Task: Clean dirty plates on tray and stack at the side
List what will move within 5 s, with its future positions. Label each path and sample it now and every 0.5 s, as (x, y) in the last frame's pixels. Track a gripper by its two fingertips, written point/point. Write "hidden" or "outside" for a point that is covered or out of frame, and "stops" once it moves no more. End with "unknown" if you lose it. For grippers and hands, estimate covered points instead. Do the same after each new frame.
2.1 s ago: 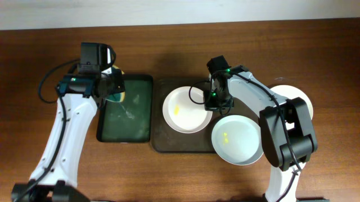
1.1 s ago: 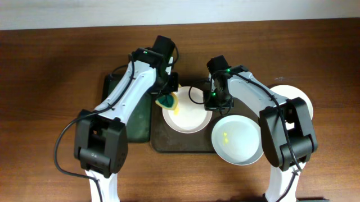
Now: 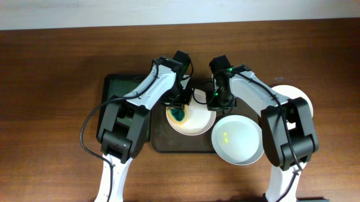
green and yellow sponge: (178, 111) (191, 113) (127, 84) (127, 99) (128, 99) (129, 97) (129, 97) hidden hidden hidden hidden
pale pink plate: (191, 112) (192, 112) (188, 109) (188, 109) (188, 109) (188, 109) (185, 96) (144, 100) (130, 101) (159, 99) (218, 97)
robot's left gripper: (184, 109)/(184, 109) (199, 109)/(199, 109) (129, 75)/(129, 75) (126, 96)/(126, 96) (115, 96)/(140, 94) (69, 68)/(98, 56) stops
robot's right gripper: (214, 109)/(214, 109) (215, 109)/(215, 109) (211, 109)/(211, 109) (211, 109)/(211, 109) (211, 109)/(211, 109) (210, 109)/(214, 109) (215, 94)/(215, 94) (169, 94)/(170, 94) (156, 95)/(156, 95) (146, 96)/(146, 96) (174, 89)/(174, 89)

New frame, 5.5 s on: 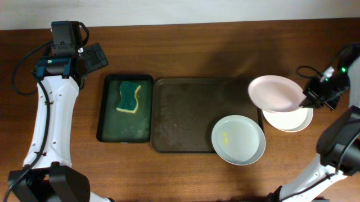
pale pink plate: (277, 94) (285, 103) (287, 108) stops
pale blue-green plate: (238, 140) (238, 140) (238, 140) (238, 140) (238, 140) (226, 122) (204, 114) (204, 114) (204, 114) (203, 110) (202, 107)
robot's right gripper: (298, 105)/(299, 105) (316, 121)/(316, 121) (295, 118)/(302, 124) (266, 143)/(276, 149) (259, 151)/(264, 154) (257, 138)/(257, 138) (227, 120)/(228, 121) (232, 97)/(241, 98) (228, 109)/(232, 110) (226, 109)/(226, 109) (223, 107)/(232, 109)

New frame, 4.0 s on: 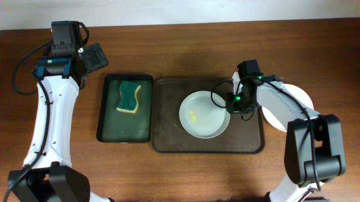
pale blue-green plate: (204, 114) (203, 110) (202, 107) stops
robot's left gripper: (70, 68)/(98, 56) (70, 68)/(98, 56) (70, 68)/(98, 56) (70, 68)/(98, 56) (70, 68)/(98, 56) (70, 68)/(98, 56) (74, 74)/(102, 62) (99, 95)/(126, 89) (119, 90)/(138, 91) (123, 95)/(138, 96) (127, 96)/(133, 96)
robot's right gripper: (228, 109)/(232, 110) (226, 109)/(226, 109) (223, 107)/(232, 109) (222, 104)/(229, 104) (226, 103)/(226, 103) stops

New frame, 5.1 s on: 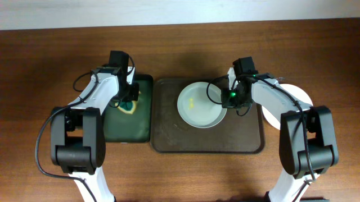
green and yellow sponge: (129, 101) (119, 82) (115, 74) (115, 73) (116, 71) (113, 72) (121, 76) (147, 80) (176, 87) (187, 93) (188, 99)
robot's left gripper: (130, 97)/(130, 97) (117, 76)/(117, 76) (111, 70)/(111, 70) (111, 70)/(111, 70) (113, 71)/(113, 71) (110, 69)/(110, 69) (116, 76)/(116, 76) (159, 69)/(159, 69) (184, 80)/(184, 80) (190, 88)/(190, 88) (188, 97)/(188, 97)
robot's right gripper: (225, 104)/(226, 104) (225, 104)/(226, 104) (225, 104)/(226, 104) (221, 104)/(230, 104) (221, 104)/(230, 104) (221, 108)/(231, 108) (222, 108)/(230, 108) (225, 107)/(227, 107) stops

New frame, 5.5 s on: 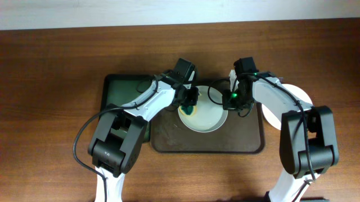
green and yellow sponge: (190, 104) (200, 104) (187, 103) (140, 98) (130, 97) (130, 97) (130, 97) hidden hidden hidden hidden
pale blue-green plate: (203, 109) (202, 109) (201, 109) (201, 108) (201, 108) (201, 108) (201, 108) (174, 104) (148, 101) (128, 100) (127, 92)
robot's left gripper: (192, 102)/(192, 102) (203, 107)/(203, 107) (186, 77)/(186, 77) (139, 92)/(139, 92) (126, 95)/(128, 94) (100, 67)/(129, 62) (79, 63)/(109, 55) stops
robot's right gripper: (226, 107)/(226, 107) (226, 107)/(227, 107) (225, 107)/(225, 107) (224, 107)/(224, 107) (224, 107)/(224, 107) (223, 107)/(226, 107) (223, 107)/(225, 107) (224, 94)/(224, 94) (171, 102)/(171, 102) (153, 92)/(153, 92) (148, 89)/(148, 89)

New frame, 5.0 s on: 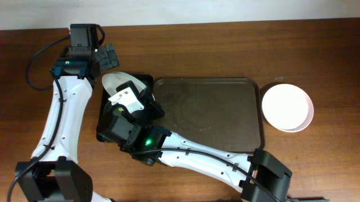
pale blue-green plate: (127, 92) (131, 104) (219, 99) (290, 96) (289, 103) (288, 107) stops
robot's right gripper: (148, 89)/(148, 89) (154, 96)/(154, 96) (250, 90)/(250, 90) (306, 115)/(307, 115) (307, 121)/(307, 121) (307, 120)/(311, 125) (232, 108)/(248, 108) (220, 112)/(243, 109) (230, 94)/(257, 87) (272, 108)/(316, 97) (244, 124)/(273, 116)

